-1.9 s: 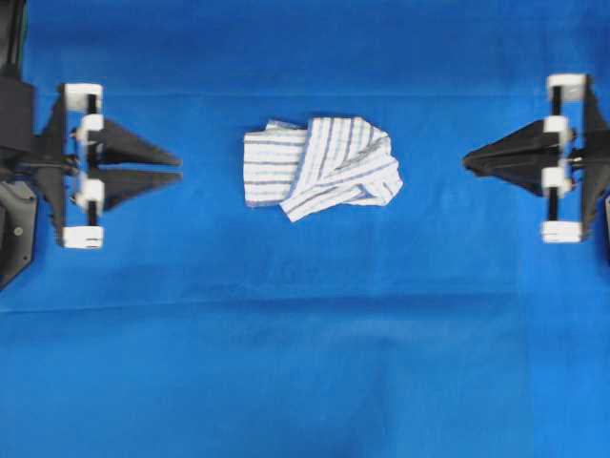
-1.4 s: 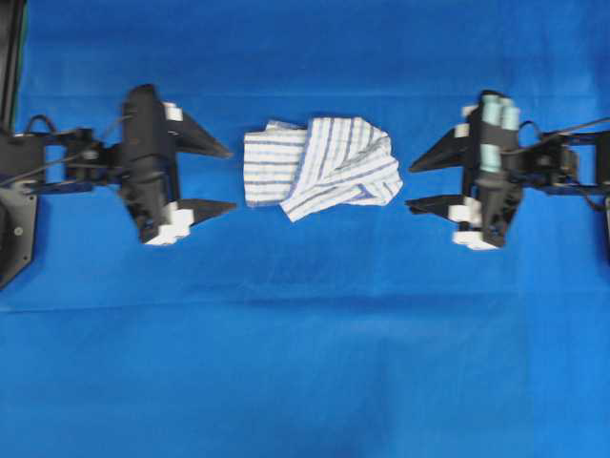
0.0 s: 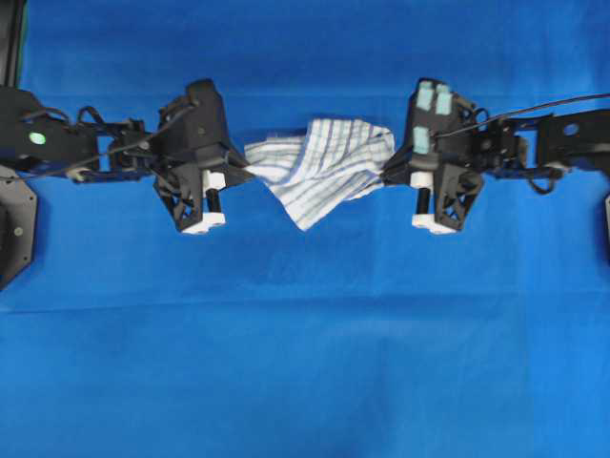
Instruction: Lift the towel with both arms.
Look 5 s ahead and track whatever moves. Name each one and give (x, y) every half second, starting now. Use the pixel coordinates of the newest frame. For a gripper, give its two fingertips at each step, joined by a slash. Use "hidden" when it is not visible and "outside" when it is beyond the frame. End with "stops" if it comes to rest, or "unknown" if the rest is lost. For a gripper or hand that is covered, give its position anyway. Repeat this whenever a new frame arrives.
white towel with blue stripes: (320, 167) (335, 129) (349, 92) (375, 126) (402, 161) (408, 169) (408, 169) (408, 169) (403, 166) (398, 163) (388, 159)
robot's left gripper: (258, 166)/(259, 173) (240, 122)/(242, 130) (218, 66)/(219, 76) (218, 60)/(220, 73) (216, 39)/(223, 130) (271, 90)/(277, 171) (319, 136)/(325, 204) (340, 166)/(346, 224) (348, 175)/(354, 227) (347, 180)/(348, 185) (342, 161)/(343, 166)
robot's right gripper: (383, 180)/(385, 161) (414, 132)/(417, 108) (446, 68)/(451, 39) (447, 65)/(452, 35) (442, 92)/(457, 5) (451, 135)/(465, 64) (456, 189)/(468, 133) (456, 220)/(466, 169) (447, 227)/(456, 179) (448, 210)/(451, 195) (446, 188)/(449, 171)

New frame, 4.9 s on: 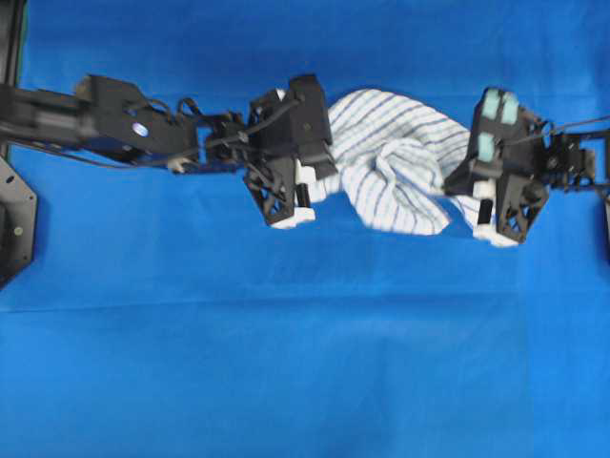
white towel with blue stripes: (394, 160) (363, 156) (315, 92) (305, 84) (302, 129) (301, 165) (301, 165) (301, 165) (301, 164) (299, 161) (305, 155)
robot's left gripper: (345, 167)/(346, 172) (306, 133)/(307, 140) (232, 59)/(233, 67) (203, 42)/(204, 50) (201, 15)/(210, 89) (220, 85)/(223, 168) (242, 166)/(241, 232) (250, 190)/(249, 248) (251, 201)/(250, 245) (248, 220)/(247, 226) (254, 185)/(254, 192)
robot's right gripper: (444, 195)/(447, 179) (455, 135)/(459, 114) (457, 47)/(465, 22) (458, 23)/outside (439, 58)/outside (421, 121)/(438, 50) (363, 190)/(370, 130) (349, 219)/(353, 167) (344, 212)/(349, 165) (347, 193)/(349, 175) (358, 153)/(362, 132)

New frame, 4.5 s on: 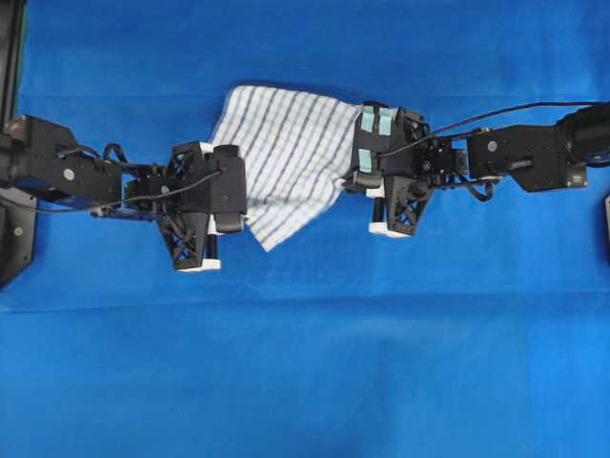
white towel with blue stripes: (299, 161) (305, 155) (297, 125) (305, 68) (306, 86) (307, 156) (307, 169) (307, 169) (307, 169) (309, 167) (310, 164)
robot's left gripper: (248, 220)/(247, 226) (254, 184)/(254, 191) (241, 134)/(241, 143) (212, 53)/(213, 63) (213, 14)/(219, 92) (209, 15)/(215, 115) (259, 96)/(263, 173) (274, 151)/(277, 214) (272, 174)/(275, 230) (274, 194)/(274, 212) (266, 184)/(266, 190)
robot's right gripper: (348, 193)/(349, 175) (359, 151)/(362, 130) (383, 75)/(389, 48) (403, 12)/outside (397, 36)/outside (397, 44)/outside (405, 132)/(423, 62) (393, 193)/(405, 137) (381, 221)/(390, 171) (376, 207)/(381, 179) (381, 190)/(385, 170)

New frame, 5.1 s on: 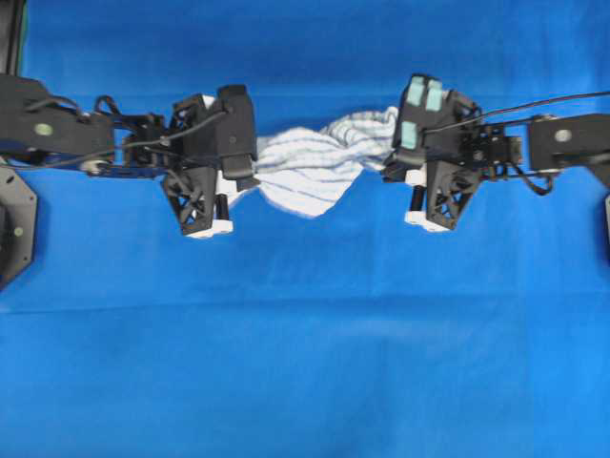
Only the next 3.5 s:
white towel with blue stripes: (310, 163) (308, 136) (307, 101) (314, 119) (321, 138) (327, 153) stops
robot's left gripper: (266, 176)/(267, 183) (240, 122)/(240, 131) (209, 56)/(210, 66) (202, 30)/(204, 41) outside/(208, 84) (194, 6)/(200, 111) (221, 42)/(227, 137) (248, 95)/(253, 172)
robot's right gripper: (382, 182)/(387, 161) (407, 109)/(415, 83) (440, 39)/(450, 6) (465, 17)/outside (456, 45)/outside (459, 42)/outside (431, 104)/(450, 23) (418, 155)/(430, 89)

